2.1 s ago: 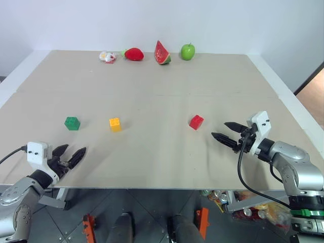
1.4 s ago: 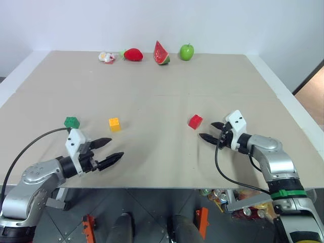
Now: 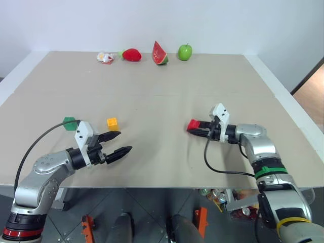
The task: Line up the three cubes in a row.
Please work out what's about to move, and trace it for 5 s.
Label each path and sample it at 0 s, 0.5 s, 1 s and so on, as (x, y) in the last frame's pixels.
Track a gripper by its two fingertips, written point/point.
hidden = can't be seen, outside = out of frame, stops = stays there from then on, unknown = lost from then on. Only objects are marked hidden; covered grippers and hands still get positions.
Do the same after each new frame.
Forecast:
red cube: (193, 126) (192, 139) (190, 145) stops
green cube: (70, 124) (69, 124) (69, 125) (65, 126) (65, 126) (65, 126) (65, 126) (65, 125) (65, 125) (107, 126) (148, 128)
left gripper: (121, 132)/(133, 147) (112, 134)/(124, 147) (102, 135)/(114, 146) (87, 136)/(102, 142) (88, 130)/(102, 137) (63, 132)/(79, 134) (49, 131)/(67, 130) (59, 126)/(77, 125) (60, 126)/(75, 123) (103, 125)/(115, 128) (147, 124)/(155, 134)
right gripper: (194, 122)/(187, 131) (192, 133)/(187, 147) (190, 138)/(189, 156) (205, 100)/(205, 121) (182, 123)/(182, 145) (171, 129)/(172, 151) (163, 127)/(163, 149) (162, 111)/(158, 131) (162, 108)/(156, 128) (181, 112)/(174, 130) (200, 116)/(192, 133)

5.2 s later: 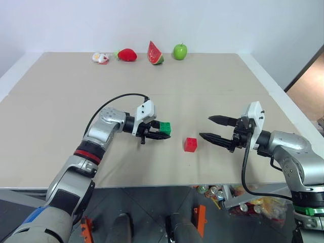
green cube: (165, 129) (162, 135) (162, 137) (161, 140) stops
yellow cube: hidden hidden hidden (111, 124) hidden (108, 124) (109, 124) (109, 125) (110, 125) (111, 124) (119, 131)
left gripper: (164, 124)/(171, 137) (162, 130)/(168, 142) (161, 133)/(167, 144) (160, 135)/(167, 146) (153, 130)/(156, 145) (135, 116)/(139, 134) (105, 116)/(115, 131) (96, 120)/(107, 131) (103, 120)/(114, 132) (109, 122)/(117, 131) (118, 129)/(122, 138)
right gripper: (208, 118)/(199, 134) (209, 122)/(200, 137) (211, 123)/(202, 138) (212, 124)/(204, 139) (210, 122)/(202, 137) (205, 115)/(197, 131) (192, 113)/(185, 130) (183, 114)/(177, 133) (177, 118)/(173, 138) (176, 120)/(172, 141) (189, 119)/(183, 137)

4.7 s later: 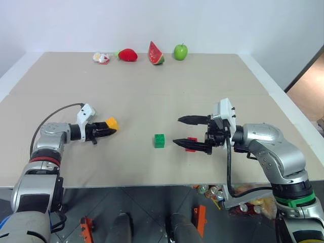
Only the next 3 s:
yellow cube: (112, 124) (123, 134) (134, 140) (133, 137) (128, 138) (129, 137) (125, 139)
left gripper: (111, 124)/(116, 130) (122, 132)/(126, 141) (132, 137)/(136, 147) (131, 134)/(135, 143) (126, 134)/(130, 146) (121, 134)/(125, 151) (92, 140)/(95, 154)
right gripper: (178, 120)/(173, 141) (196, 118)/(189, 135) (212, 114)/(204, 130) (213, 115)/(205, 130) (213, 114)/(205, 130) (214, 114)/(206, 130) (218, 114)/(209, 130)

